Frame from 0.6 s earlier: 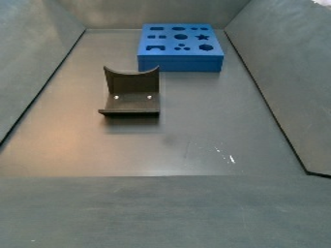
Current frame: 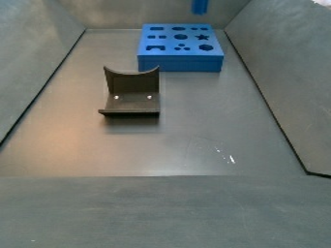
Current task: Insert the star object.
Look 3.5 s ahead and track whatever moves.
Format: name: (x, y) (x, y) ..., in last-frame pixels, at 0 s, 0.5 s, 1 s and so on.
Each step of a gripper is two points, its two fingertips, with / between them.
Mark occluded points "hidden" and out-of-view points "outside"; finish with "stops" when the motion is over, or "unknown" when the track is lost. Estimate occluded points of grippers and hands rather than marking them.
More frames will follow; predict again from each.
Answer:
blue star peg: (200, 3) (204, 9) (207, 16) (208, 19) (206, 20) (206, 21) (207, 23) (208, 24)
robot gripper: outside outside (203, 12)/(219, 12) (202, 13)/(218, 13) (200, 15)/(216, 14) (200, 17)/(216, 17) (201, 20)/(216, 19) (202, 23)/(217, 22)

